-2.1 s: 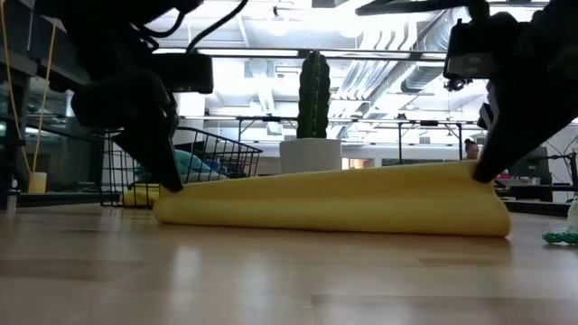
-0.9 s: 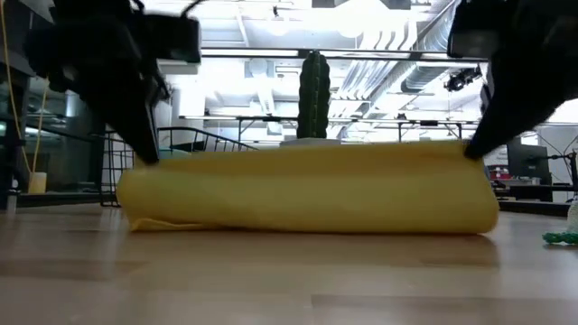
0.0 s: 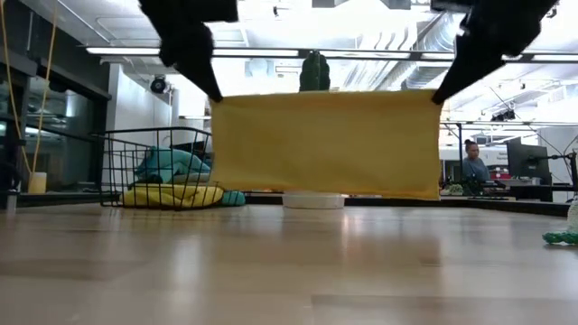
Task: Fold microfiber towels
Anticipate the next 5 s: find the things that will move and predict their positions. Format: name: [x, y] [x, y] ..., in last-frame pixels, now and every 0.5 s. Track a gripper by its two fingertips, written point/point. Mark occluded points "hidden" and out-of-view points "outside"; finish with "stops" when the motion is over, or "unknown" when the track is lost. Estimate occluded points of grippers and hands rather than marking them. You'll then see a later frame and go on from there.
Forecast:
yellow microfiber towel: [326, 144] [343, 163] [342, 180] [342, 197] [341, 204] [340, 209] [341, 212] [341, 213] [341, 213] [340, 213] [337, 212]
robot's left gripper: [216, 87]/[216, 87] [237, 118]/[237, 118] [188, 160]/[188, 160] [155, 151]/[155, 151] [192, 157]/[192, 157] [201, 177]/[201, 177] [213, 168]/[214, 170] [212, 126]/[215, 136] [231, 64]/[230, 53] [251, 44]/[247, 26] [250, 46]/[246, 27]
robot's right gripper: [436, 100]/[436, 100] [441, 122]/[441, 122] [480, 160]/[480, 160] [516, 175]/[516, 175] [492, 180]/[492, 180] [479, 207]/[479, 207] [469, 207]/[473, 207] [462, 171]/[474, 165] [504, 180]/[518, 184] [466, 195]/[492, 216] [442, 212]/[469, 232]

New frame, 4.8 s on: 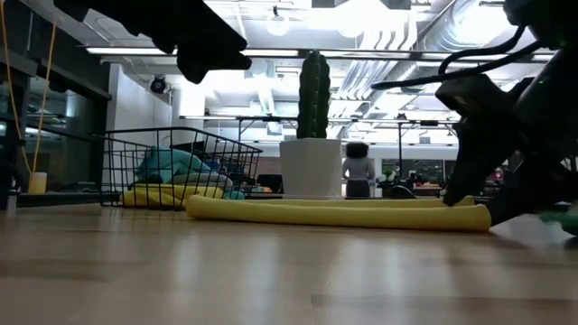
yellow microfiber towel: [339, 213] [333, 211] [397, 207] [391, 201] [387, 196] [387, 196] [388, 197] [372, 192] [356, 188] [357, 188] [361, 187]
robot's left gripper: [250, 45]/[246, 27] [250, 46]/[246, 27] [250, 49]/[247, 32] [279, 55]/[281, 47] [294, 94]/[294, 94] [300, 85]/[300, 85] [336, 91]/[336, 91] [335, 137]/[335, 137] [317, 165]/[317, 165] [286, 181]/[286, 181] [252, 201]/[252, 201]
robot's right gripper: [449, 212]/[477, 233] [459, 226]/[464, 229] [492, 201]/[492, 201] [465, 168]/[465, 168] [465, 168]/[465, 168] [468, 169]/[468, 169] [468, 169]/[468, 169] [463, 167]/[463, 167] [427, 141]/[427, 141] [429, 143]/[429, 143] [432, 146]/[432, 146]

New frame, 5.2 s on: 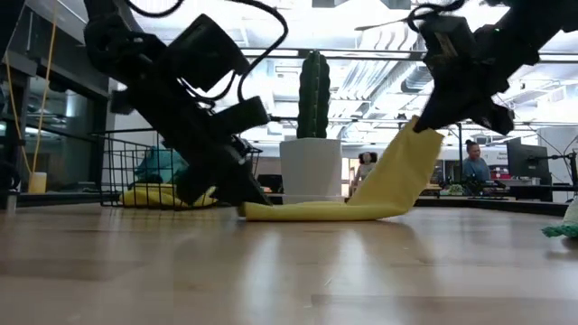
yellow microfiber towel: [363, 186] [351, 183] [336, 190] [323, 196] [319, 198] [315, 196] [316, 200] [318, 206] [308, 206] [299, 204] [299, 204]
robot's left gripper: [266, 204]/[266, 204] [288, 205]/[288, 205] [291, 202]/[291, 202] [291, 201]/[291, 201] [290, 199]/[290, 199] [291, 166]/[291, 166] [288, 97]/[288, 97] [291, 193]/[291, 193] [284, 203]/[284, 203] [279, 137]/[279, 137] [306, 136]/[313, 143]
robot's right gripper: [419, 135]/[419, 135] [358, 119]/[358, 119] [308, 137]/[308, 137] [282, 160]/[282, 160] [274, 155]/[284, 170] [302, 127]/[313, 141] [322, 146]/[336, 152] [326, 186]/[341, 187] [347, 205]/[358, 202] [355, 158]/[367, 156] [356, 156]/[368, 155]

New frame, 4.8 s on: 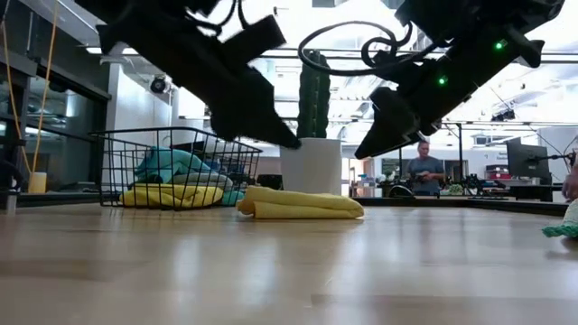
yellow microfiber towel: [299, 204] [298, 204] [298, 204] [296, 204] [299, 204] [292, 193] [245, 118] [207, 89] [199, 163] [206, 164] [209, 163]
black wire basket with towels: [177, 169] [177, 169] [177, 169] [177, 169] [177, 169] [177, 169] [177, 169] [179, 168] [182, 167] [191, 168] [191, 168]
robot's left gripper: [296, 121]/[300, 124] [311, 187]/[321, 204] [315, 158]/[324, 169] [289, 191]/[300, 203] [286, 210]/[296, 219] [284, 210]/[284, 211] [250, 55]/[250, 55] [198, 78]/[198, 78] [200, 151]/[200, 151] [209, 154]/[213, 155] [234, 114]/[243, 110]

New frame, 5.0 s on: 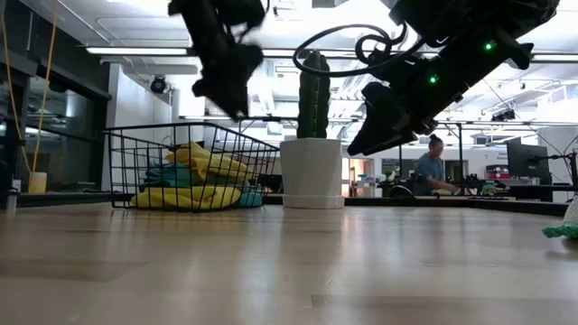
green microfiber towel: [567, 223] [567, 223] [567, 223] [566, 224] [564, 228] [565, 227] [565, 226] [565, 230] [552, 223] [492, 209] [424, 191]
robot's left gripper: [234, 114]/[243, 110] [283, 3]/outside outside outside outside outside outside outside outside outside [251, 23]/[240, 10]
robot's right gripper: [349, 153]/[363, 154] [373, 112]/[377, 125] [575, 155]/[526, 163] outside/[541, 216] [567, 239]/[549, 236] [413, 151]/[413, 151] [541, 158]/[521, 164] outside/[571, 237] [546, 250]/[543, 249] [337, 180]/[337, 180] [268, 75]/[268, 75]

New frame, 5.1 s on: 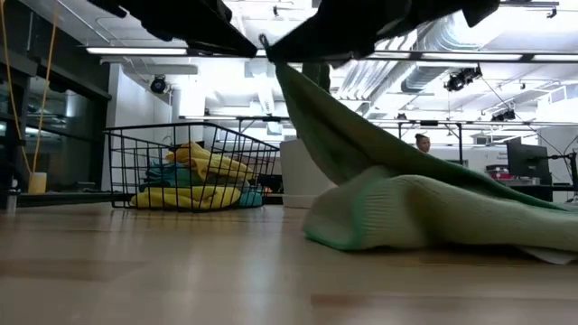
robot's left gripper: [255, 30]/[243, 19] [270, 19]/[262, 6] [270, 15]/[261, 2] [270, 8]/[267, 3] [267, 26]/[266, 24] [266, 25]/[264, 23] [265, 24]/[259, 14] [265, 25]/[260, 16] [266, 19]/[263, 14] stops
robot's right gripper: [268, 59]/[268, 59] [270, 51]/[270, 51] [266, 46]/[266, 46] [266, 50]/[266, 50] [266, 51]/[266, 51] [266, 50]/[266, 50] [265, 49]/[265, 49] [264, 44]/[264, 44] stops

